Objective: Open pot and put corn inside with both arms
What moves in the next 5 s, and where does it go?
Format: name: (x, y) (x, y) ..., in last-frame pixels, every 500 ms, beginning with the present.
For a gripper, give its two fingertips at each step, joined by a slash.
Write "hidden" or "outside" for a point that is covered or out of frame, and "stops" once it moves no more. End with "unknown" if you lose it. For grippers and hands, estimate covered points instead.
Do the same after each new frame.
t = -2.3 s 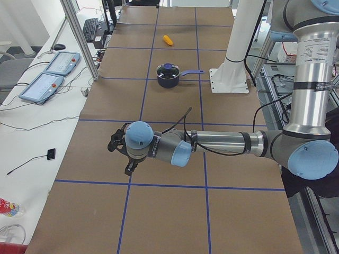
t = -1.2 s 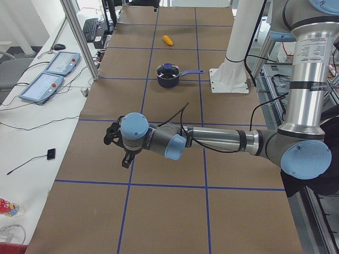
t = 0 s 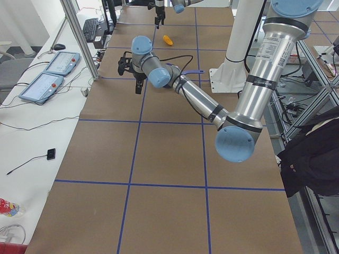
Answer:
yellow corn cob: (168, 40) hidden hidden hidden (168, 40) (168, 40) (168, 40) hidden hidden hidden (158, 36)
robot's left gripper: (139, 92)/(142, 78) (150, 70)/(151, 58) (154, 61)/(154, 50) (154, 60)/(154, 50) (154, 59)/(154, 49) (153, 60)/(154, 50) (154, 62)/(154, 52) (155, 64)/(156, 55) (160, 68)/(160, 59) (166, 70)/(166, 62) (168, 73)/(169, 65)
robot's right gripper: (159, 30)/(164, 26) (165, 33)/(169, 29) (167, 38)/(171, 34) (167, 41)/(171, 37) (166, 42)/(170, 38) (165, 43)/(168, 39) (165, 42)/(167, 41) (163, 41)/(165, 40) (161, 39)/(163, 38) (158, 38)/(160, 36) (157, 37)/(158, 36)

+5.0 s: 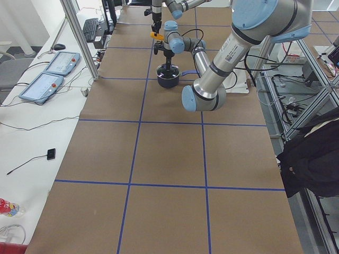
glass pot lid with blue knob: (168, 70) (168, 70) (167, 69) (166, 67) (164, 76) (161, 93) (159, 110) (161, 120) (162, 129) (164, 136) (163, 137)
yellow corn cob: (158, 36) (158, 36) (157, 36) (156, 35) (155, 34) (157, 39) (161, 47) (165, 55) (169, 63) (171, 70) (168, 76)
robot's left gripper: (168, 73)/(169, 65) (168, 72)/(169, 65) (168, 71)/(169, 66) (166, 68)/(167, 62) (162, 78)/(165, 72) (158, 97)/(162, 90) (157, 115)/(161, 107) (161, 127)/(165, 118) (162, 134)/(166, 126) (162, 137)/(166, 129) (162, 138)/(166, 129)
robot's right gripper: (157, 37)/(158, 36) (157, 37)/(158, 36) (157, 37)/(158, 36) (155, 36)/(157, 35) (153, 35)/(155, 33) (155, 42)/(157, 41) (160, 49)/(162, 47) (164, 58)/(166, 56) (168, 66)/(170, 64) (171, 71)/(173, 68) (169, 72)/(172, 67)

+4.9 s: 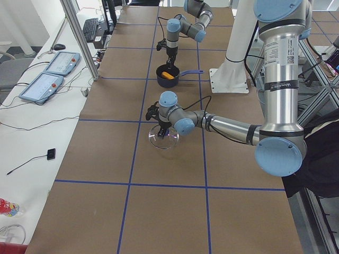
robot's left gripper: (162, 138)/(166, 129) (161, 138)/(166, 130) (159, 139)/(163, 131) (158, 139)/(162, 131) (157, 139)/(161, 131) (156, 139)/(161, 130) (152, 137)/(158, 125) (142, 140)/(149, 127) (136, 153)/(145, 139) (134, 165)/(144, 150) (132, 171)/(141, 154)
robot's right gripper: (170, 72)/(172, 68) (164, 68)/(168, 62) (158, 61)/(163, 56) (157, 60)/(161, 54) (156, 59)/(161, 54) (156, 59)/(160, 54) (152, 55)/(156, 49) (143, 39)/(146, 33) (143, 25)/(145, 20) (149, 16)/(150, 11) (155, 11)/(156, 6)

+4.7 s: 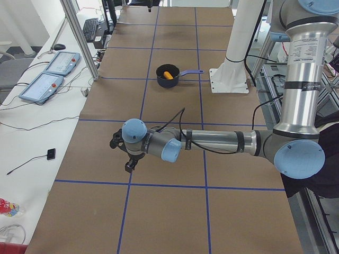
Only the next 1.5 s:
robot's left gripper: (132, 169)/(142, 153) (132, 174)/(141, 157) (133, 180)/(141, 162) (132, 180)/(140, 162)
robot's right gripper: (152, 12)/(153, 8) (156, 10)/(157, 6) (158, 11)/(159, 7) (159, 12)/(160, 8)

